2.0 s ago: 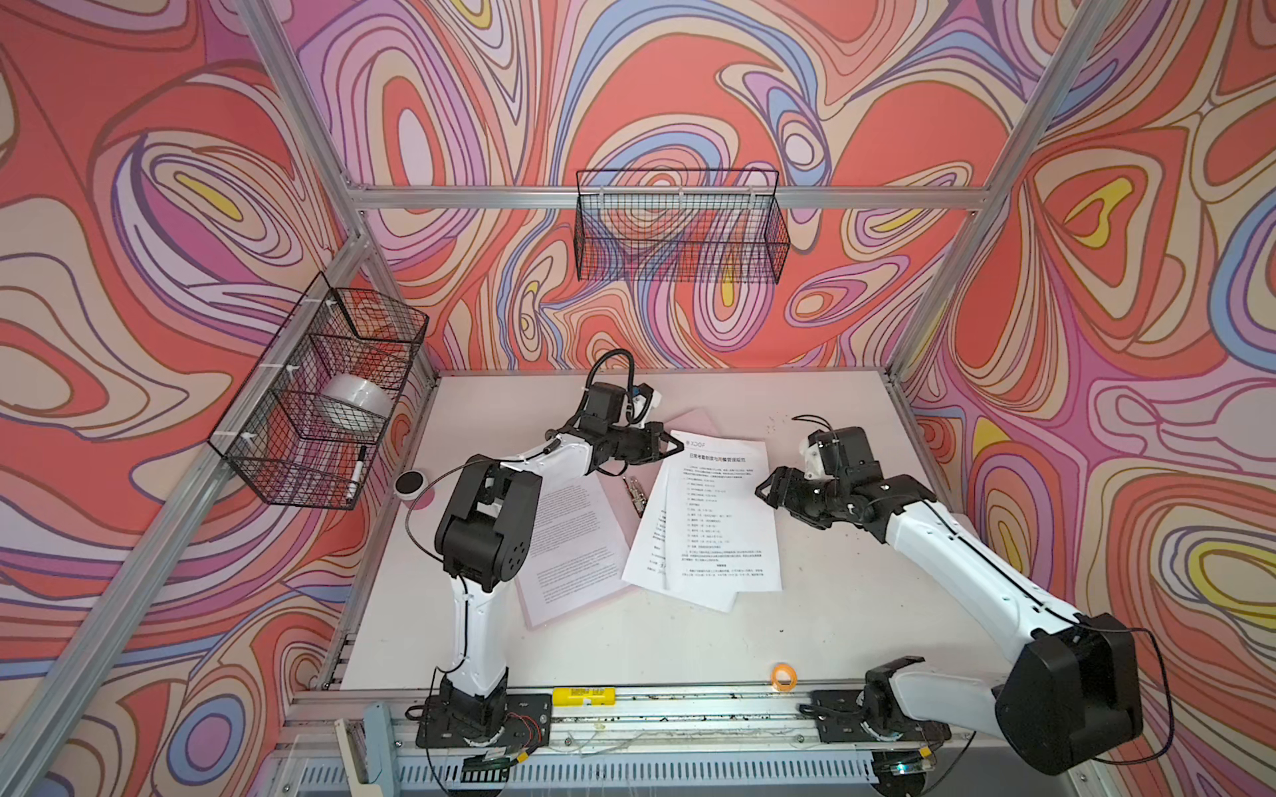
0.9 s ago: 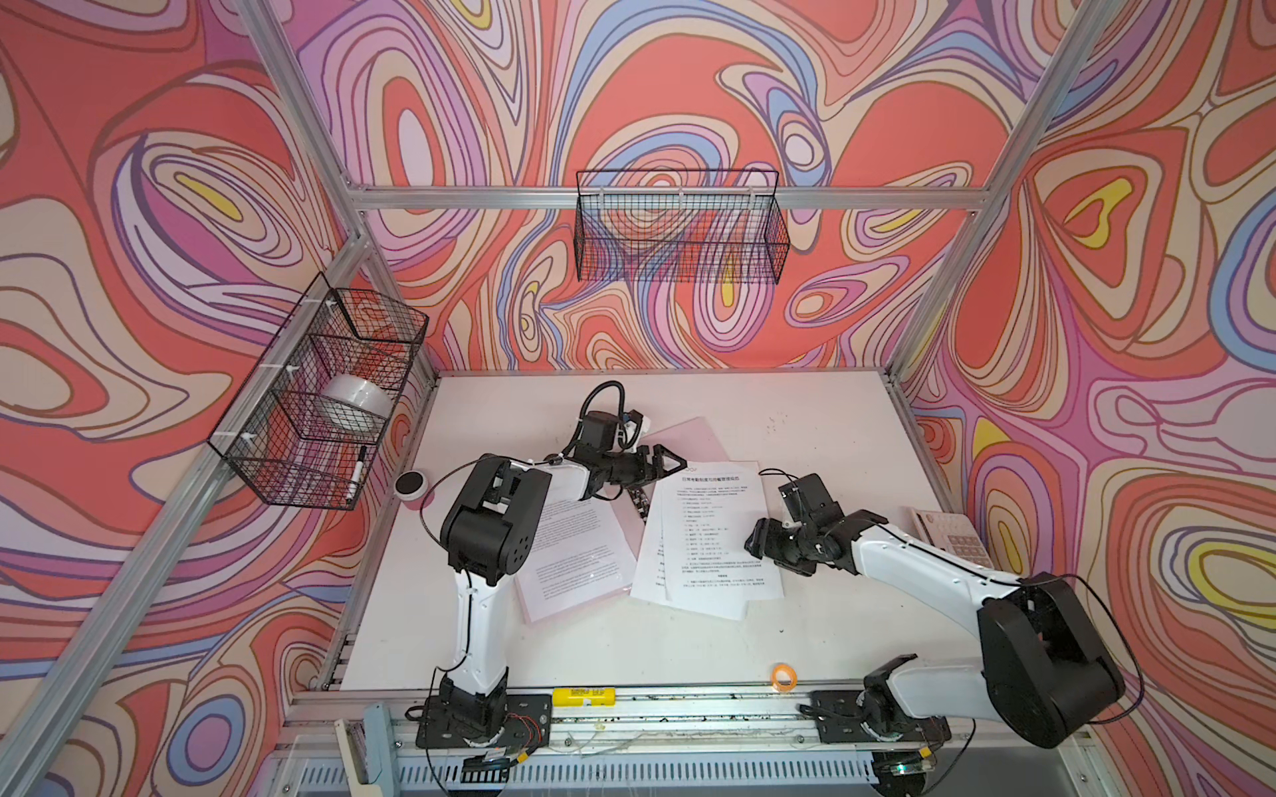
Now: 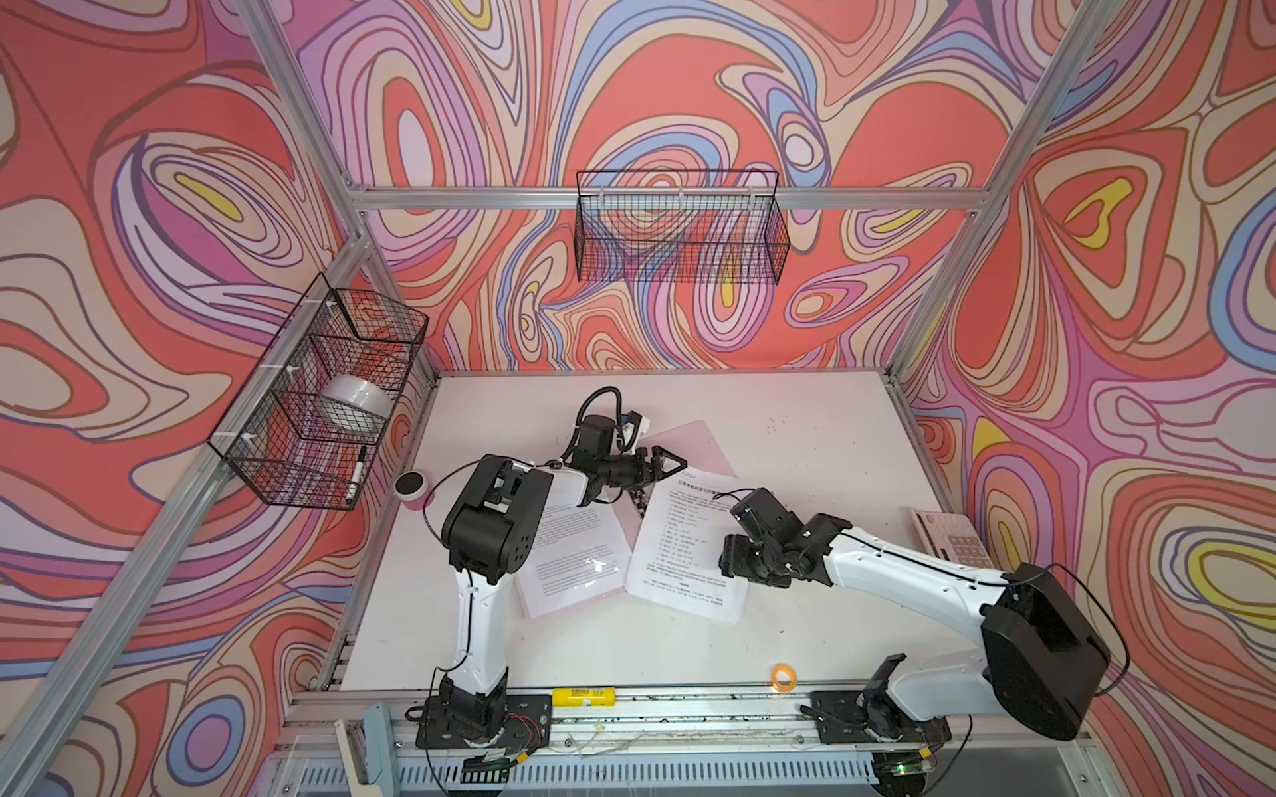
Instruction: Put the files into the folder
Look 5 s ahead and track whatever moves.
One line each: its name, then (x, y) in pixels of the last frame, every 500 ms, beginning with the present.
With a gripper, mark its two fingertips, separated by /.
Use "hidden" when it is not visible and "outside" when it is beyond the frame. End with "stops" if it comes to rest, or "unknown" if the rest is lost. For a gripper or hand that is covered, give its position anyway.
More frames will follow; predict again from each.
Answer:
stack of printed white papers: (698, 544) (700, 550) (706, 551) (706, 550) (704, 546) (699, 487) (697, 455) (708, 439) (698, 435) (696, 446) (712, 470)
robot's left gripper: (668, 474)/(686, 466) (678, 478)/(691, 473) (687, 487)/(700, 483) (694, 486)/(701, 483) (703, 480)/(703, 479) (708, 418)/(708, 418) (709, 393)/(709, 393) (706, 364)/(706, 364) (672, 354)/(672, 353) (621, 403)/(617, 372) (581, 455)/(606, 429)
robot's right gripper: (721, 563)/(755, 570) (759, 554)/(791, 568) (742, 555)/(770, 568) (737, 548)/(763, 562) (741, 539)/(772, 554) (748, 508)/(780, 521) (744, 490)/(771, 497) (735, 463)/(754, 457) (728, 446)/(728, 446) (716, 421)/(716, 421) (725, 444)/(725, 445)

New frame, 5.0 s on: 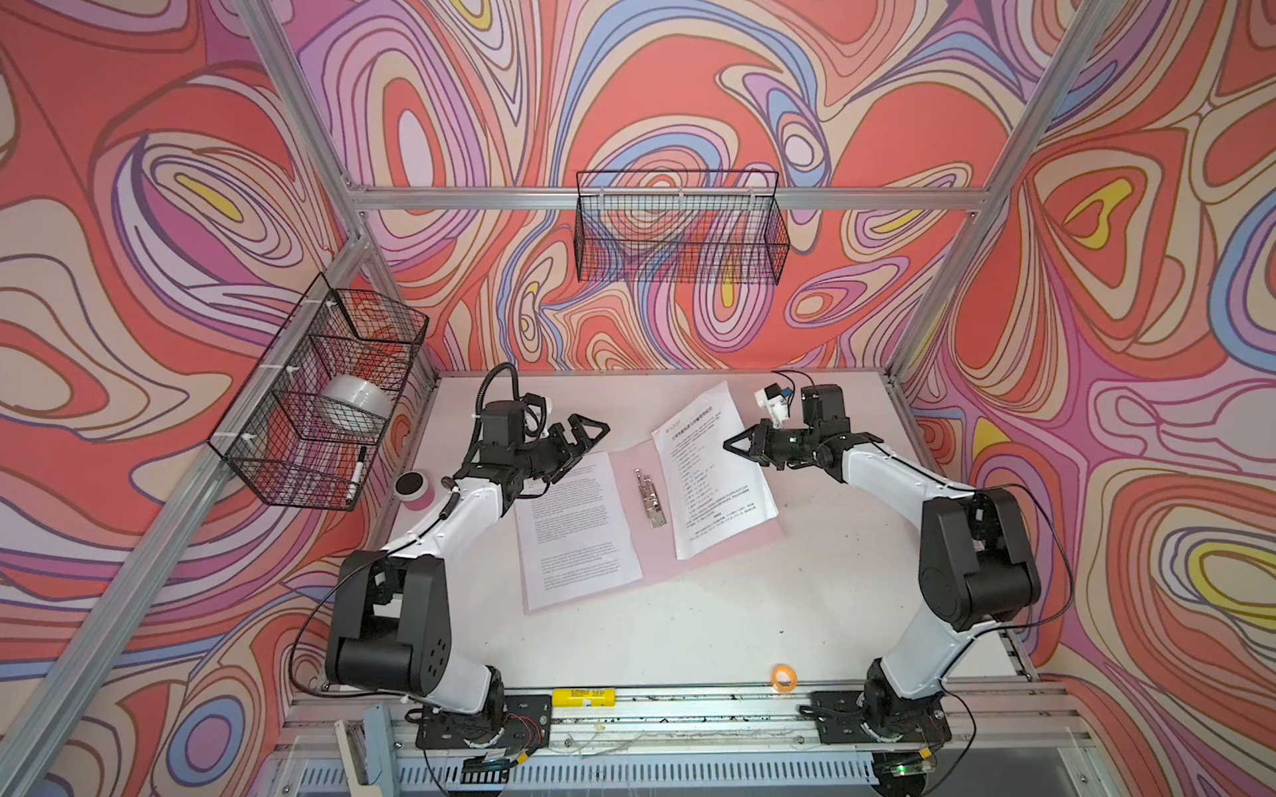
stack of printed white papers: (712, 470) (706, 466) (702, 458) (694, 480) (700, 490) (703, 499) (704, 502) (705, 501) (711, 498) stops
robot's left gripper: (581, 454)/(606, 429) (552, 512)/(587, 487) (546, 513)/(582, 489) (549, 515)/(584, 490) (550, 517)/(585, 493) (529, 513)/(568, 489) (498, 532)/(539, 505) (521, 522)/(548, 499) (539, 504)/(539, 503) (537, 491)/(537, 490) (538, 489)/(538, 488)
robot's right gripper: (725, 444)/(725, 445) (717, 438)/(717, 438) (711, 425)/(711, 425) (709, 448)/(709, 449) (723, 475)/(723, 475) (728, 485)/(728, 485) (726, 493)/(726, 493) (726, 494)/(726, 494) (731, 492)/(731, 492) (733, 489)/(740, 491) (737, 487)/(751, 489)

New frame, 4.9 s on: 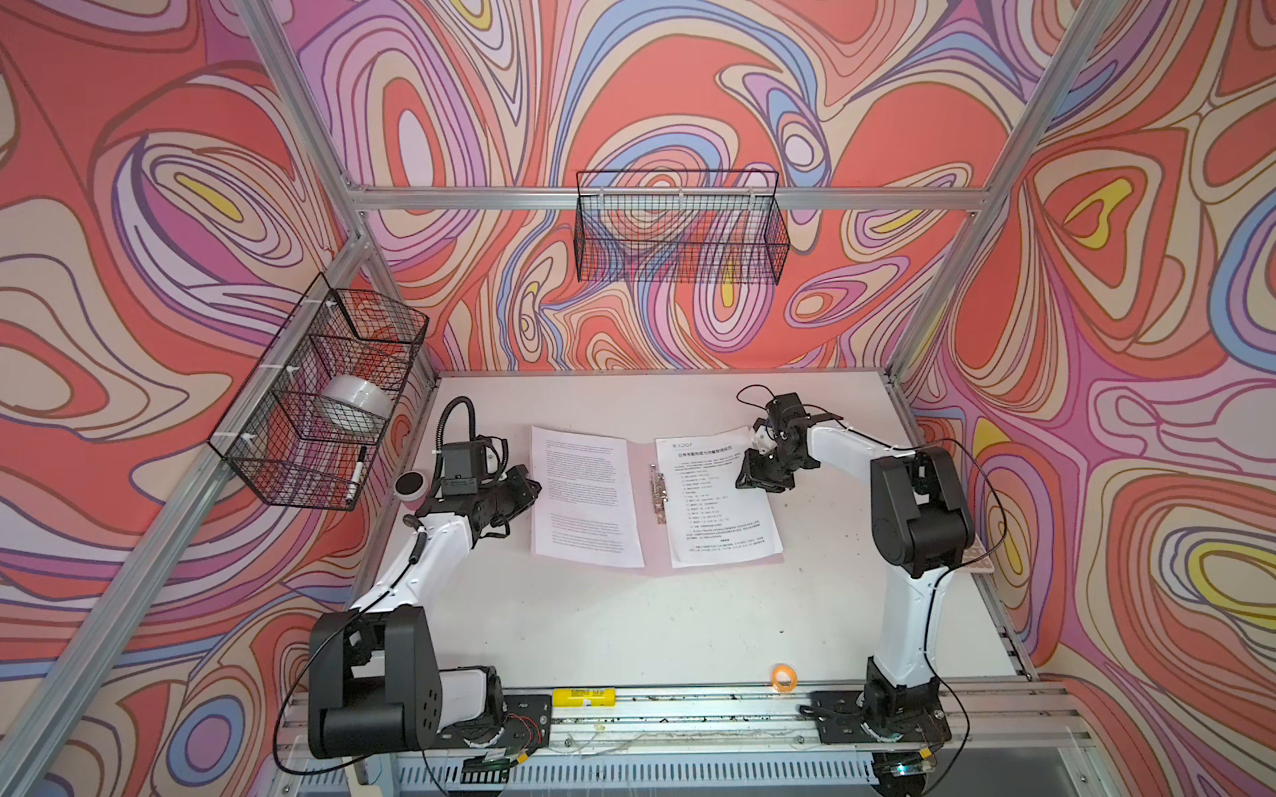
robot's right gripper: (737, 486)/(750, 489) (729, 488)/(749, 487) (733, 494)/(759, 491) (729, 495)/(770, 490) (704, 464)/(734, 462) (664, 469)/(681, 469) (655, 473)/(671, 474) (649, 469)/(663, 470) (645, 469)/(660, 470) stops

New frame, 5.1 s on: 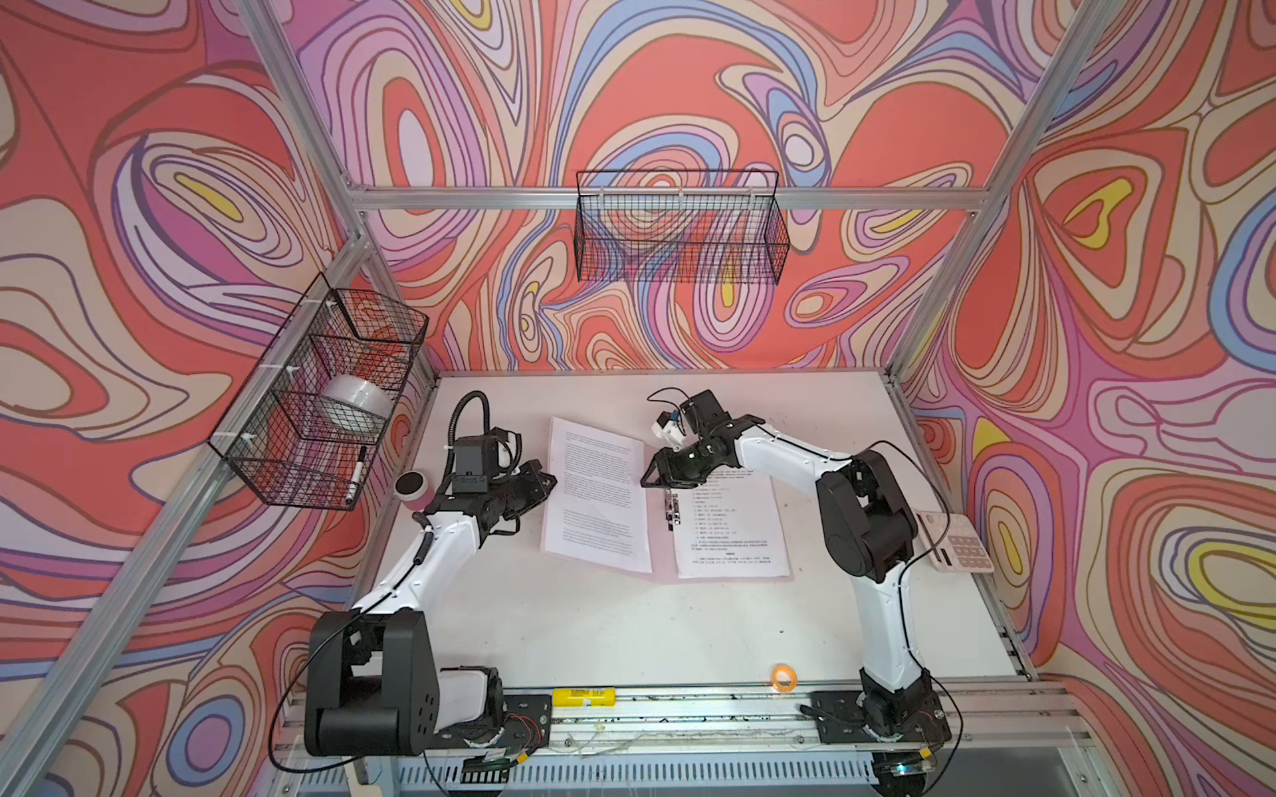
robot's right gripper: (642, 483)/(656, 484) (659, 468)/(670, 469) (672, 506)/(680, 511) (664, 511)/(671, 516) (664, 514)/(665, 515) (662, 510)/(665, 513) (663, 510)/(665, 513) (666, 513)/(666, 513) (675, 532)/(675, 532) (667, 504)/(671, 510) (665, 498)/(669, 504)

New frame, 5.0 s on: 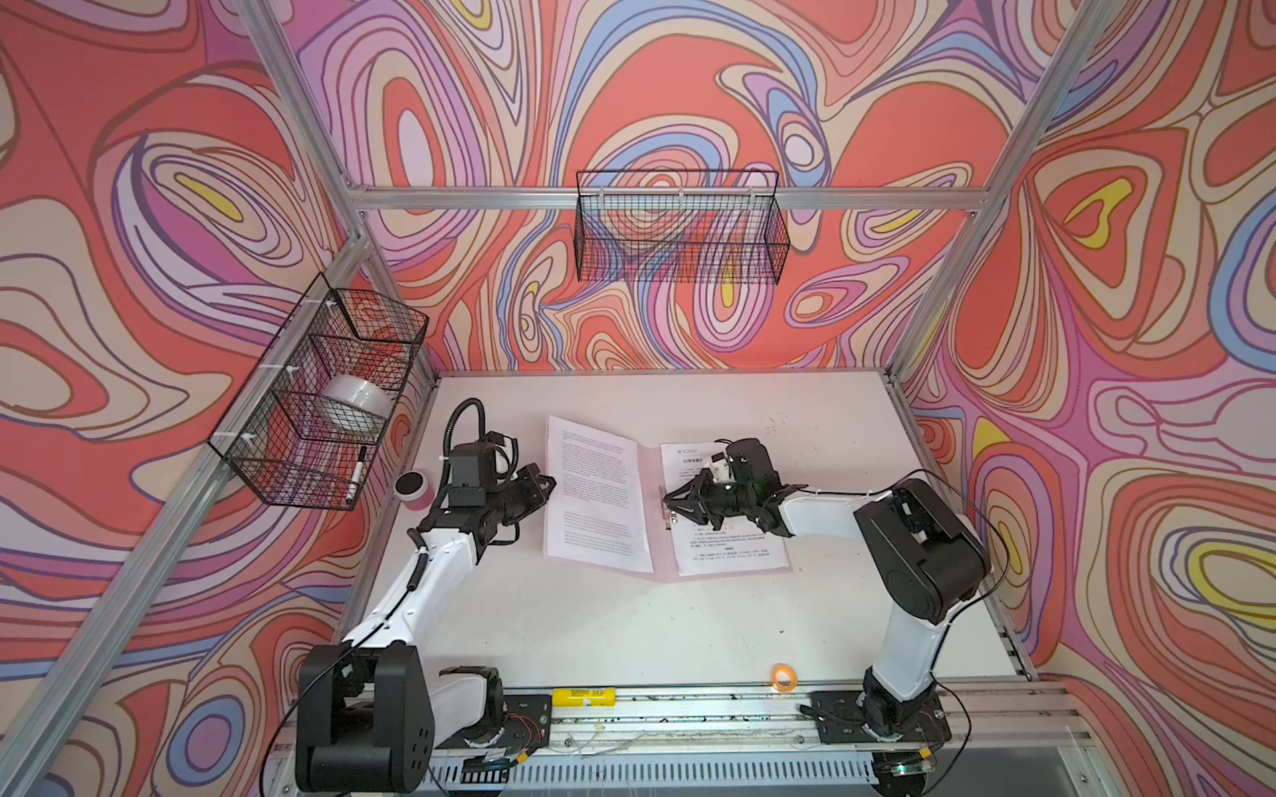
robot's right gripper: (665, 498)/(669, 504) (672, 503)/(675, 508) (672, 503)/(675, 509) (667, 503)/(670, 508) (664, 505)/(667, 510) (666, 510)/(666, 510) (669, 519)/(669, 519) (670, 526)/(670, 526) stops

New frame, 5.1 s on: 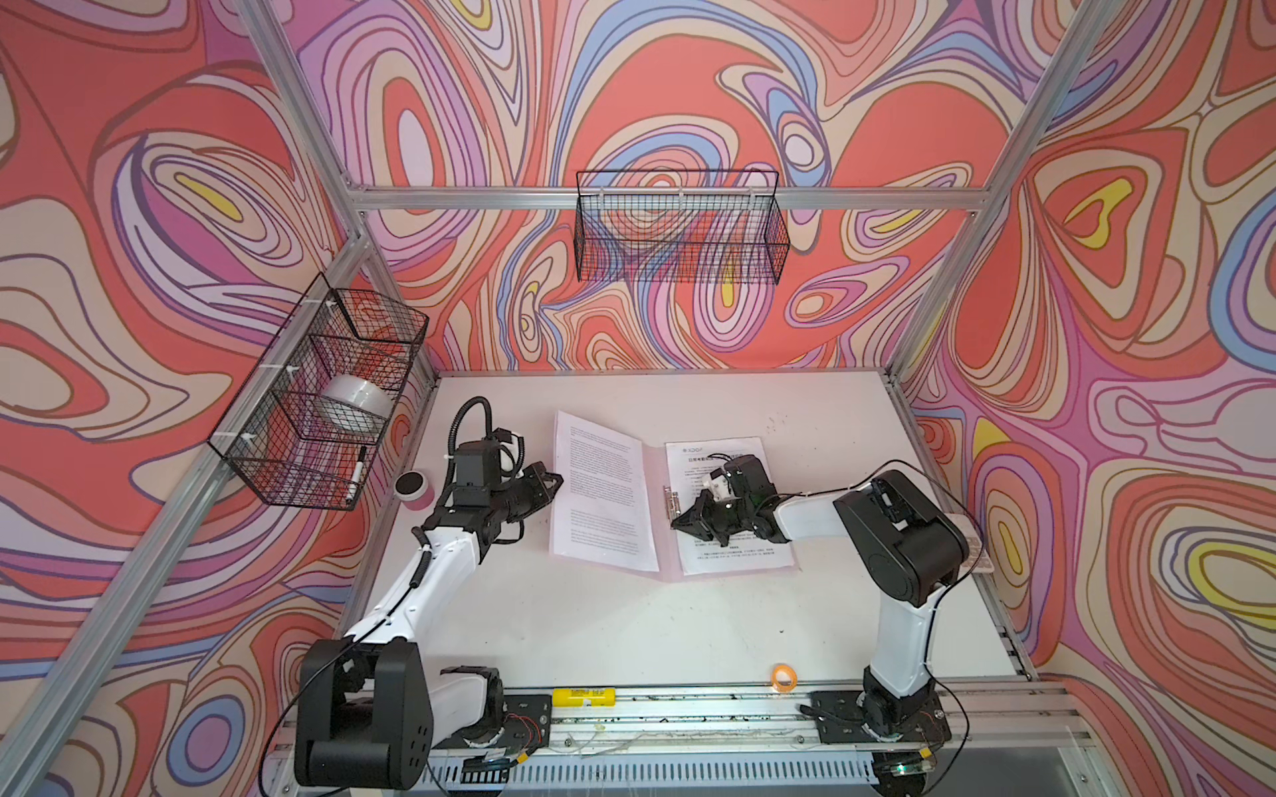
stack of printed white papers: (728, 504) (716, 496) (714, 504) (716, 510) (719, 516) (704, 512) (687, 507) (699, 518) (696, 516) (689, 514) (685, 514)
robot's left gripper: (560, 480)/(560, 480) (560, 468)/(560, 468) (560, 467)/(560, 466) (561, 471)/(562, 471) (561, 478)/(562, 478) (552, 467)/(553, 467) (575, 446)/(576, 445) (571, 450)/(572, 449) (576, 447)/(578, 446) (610, 448)/(625, 441) (660, 455)/(675, 446)
robot's right gripper: (676, 526)/(676, 526) (662, 519)/(662, 519) (657, 519)/(657, 520) (662, 528)/(662, 528) (663, 517)/(674, 531) (687, 517)/(700, 529) (740, 506)/(754, 519) (746, 516)/(762, 527) (738, 512)/(753, 523) (728, 506)/(741, 516) (725, 506)/(737, 516)

